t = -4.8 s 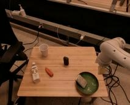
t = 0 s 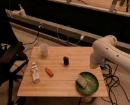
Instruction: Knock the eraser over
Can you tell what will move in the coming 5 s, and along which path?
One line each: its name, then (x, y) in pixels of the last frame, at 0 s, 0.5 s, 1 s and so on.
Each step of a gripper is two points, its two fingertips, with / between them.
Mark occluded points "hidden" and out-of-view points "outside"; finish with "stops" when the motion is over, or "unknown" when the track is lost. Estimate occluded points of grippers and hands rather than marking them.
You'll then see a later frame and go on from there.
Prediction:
robot's right gripper: (92, 69)/(91, 66) (87, 64)/(87, 63) (86, 64)/(86, 59) (84, 65)/(83, 60) (83, 64)/(82, 59) (81, 63)/(80, 59) (80, 65)/(79, 60) (78, 64)/(77, 59) (77, 63)/(77, 58) (76, 62)/(75, 58) (76, 62)/(75, 57)

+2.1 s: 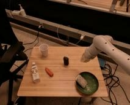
robot's right gripper: (82, 64)/(81, 59) (81, 64)/(80, 59) (80, 64)/(79, 59) (78, 64)/(77, 59) (77, 63)/(76, 59) (76, 62)/(75, 58) (75, 62)/(75, 57) (75, 61)/(75, 57) (75, 61)/(74, 56) stops

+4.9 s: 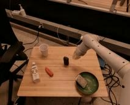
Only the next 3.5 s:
black eraser: (66, 61) (66, 61) (66, 61) (66, 61) (66, 61) (66, 61) (66, 62) (64, 64)
robot's right gripper: (74, 61)/(73, 57) (73, 61)/(72, 56) (73, 61)/(72, 57) (72, 61)/(72, 56) (71, 60)/(70, 56) (71, 62)/(70, 58) (70, 62)/(69, 58) (70, 62)/(69, 58)

